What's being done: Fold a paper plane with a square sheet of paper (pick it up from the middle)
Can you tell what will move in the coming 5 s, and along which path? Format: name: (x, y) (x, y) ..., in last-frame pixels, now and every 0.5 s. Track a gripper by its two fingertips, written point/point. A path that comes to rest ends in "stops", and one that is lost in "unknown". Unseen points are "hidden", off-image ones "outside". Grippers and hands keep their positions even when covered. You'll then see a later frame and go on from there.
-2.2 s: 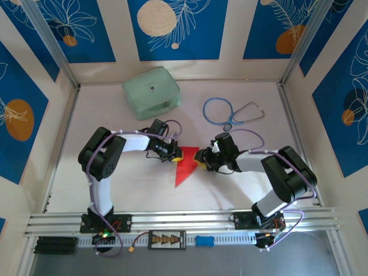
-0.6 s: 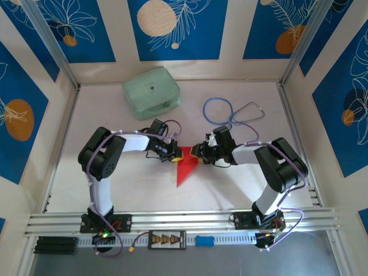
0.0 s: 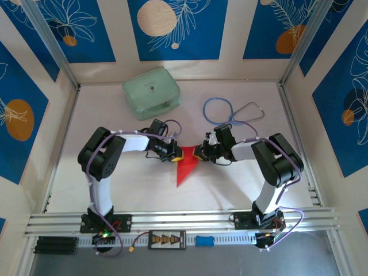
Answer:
robot's left gripper: (182, 159)/(183, 158) (180, 153)/(185, 153) (183, 171)/(190, 177) (181, 170)/(188, 176) (182, 171)/(186, 174) (182, 170)/(186, 174) (183, 170)/(185, 173) (183, 171)/(184, 172) stops
robot's right gripper: (193, 154)/(194, 155) (198, 154)/(198, 155) (198, 155)/(198, 156) (198, 155)/(198, 156) (198, 155)/(198, 156) (198, 155)/(198, 156) (198, 155)/(198, 156) (198, 154)/(198, 155) (203, 155)/(207, 158) (214, 160)/(217, 164) (210, 161)/(213, 163)

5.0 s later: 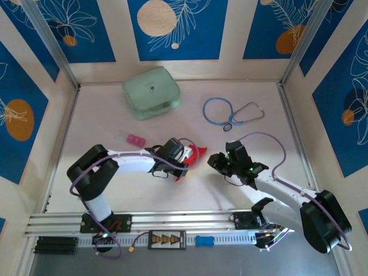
robot's right gripper: (210, 160)/(213, 163) (200, 165)/(203, 166) (191, 162)/(193, 163) (191, 161)/(192, 162) (190, 157)/(191, 158) (192, 161)/(194, 162) (189, 159)/(190, 159) stops

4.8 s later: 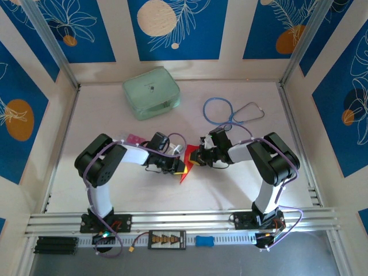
robot's left gripper: (186, 173)/(186, 173) (185, 175)/(185, 175) (183, 177)/(183, 177) (183, 177)/(183, 177) (183, 177)/(183, 177) (183, 177)/(183, 177) (183, 177)/(183, 177) (182, 178)/(182, 177) (179, 180)/(180, 180) (178, 182)/(178, 182) (176, 186)/(176, 186)

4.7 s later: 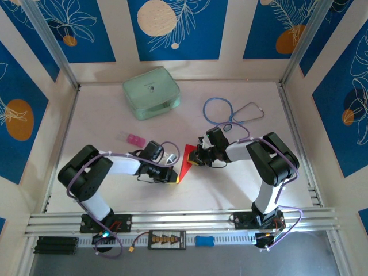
robot's left gripper: (178, 182)/(178, 182) (173, 188)/(173, 188) (187, 168)/(188, 167) (187, 172)/(188, 172) (181, 178)/(181, 178) (176, 181)/(176, 181) (189, 166)/(189, 166) (186, 169)/(187, 169) (186, 171)/(186, 171) stops
robot's right gripper: (189, 160)/(190, 161) (189, 160)/(190, 160) (189, 159)/(190, 160) (189, 159)/(190, 160) (189, 159)/(190, 160) (189, 159)/(190, 160) (189, 159)/(190, 160) (189, 159)/(190, 160) (197, 154)/(199, 155) (191, 162)/(192, 163) (195, 159)/(196, 160)

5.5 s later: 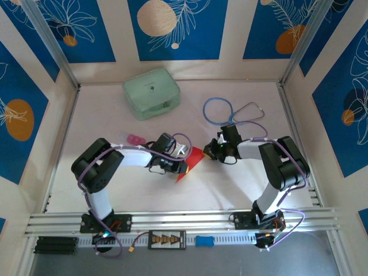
robot's left gripper: (187, 172)/(187, 172) (187, 172)/(187, 173) (187, 173)/(187, 173) (188, 170)/(188, 170) (193, 170)/(193, 170) (186, 173)/(187, 174) (179, 181)/(181, 181) (171, 187)/(172, 187) (169, 178)/(169, 178) (167, 171)/(169, 171) (176, 169)/(179, 168)
robot's right gripper: (205, 152)/(206, 153) (214, 144)/(215, 145) (202, 155)/(202, 156) (202, 155)/(202, 156) (201, 155)/(202, 155) (201, 155)/(202, 155) (201, 155)/(202, 155) (201, 155)/(202, 155) (200, 155)/(200, 155) (193, 157)/(194, 157) (200, 162)/(204, 163)

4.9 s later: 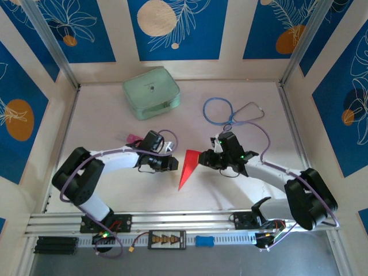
red paper sheet: (190, 164) (191, 164) (191, 164) (191, 164) (190, 162) (171, 151) (171, 155) (172, 156) (171, 158) (174, 161) (177, 161)
robot's left gripper: (175, 169)/(178, 168) (177, 173)/(181, 172) (181, 174)/(184, 173) (183, 175)/(186, 175) (186, 173)/(186, 173) (170, 162)/(170, 162) (167, 167)/(168, 167) (168, 167)/(170, 167) (168, 168)/(171, 168) (169, 168)/(173, 168) (169, 167)/(176, 168)
robot's right gripper: (199, 160)/(203, 161) (196, 166)/(200, 168) (195, 171)/(199, 172) (193, 173)/(196, 174) (193, 171)/(196, 172) (197, 169)/(200, 171) (193, 169)/(197, 171) (193, 169)/(196, 171) (193, 169)/(196, 170) (193, 169)/(197, 170) (199, 166)/(203, 168)

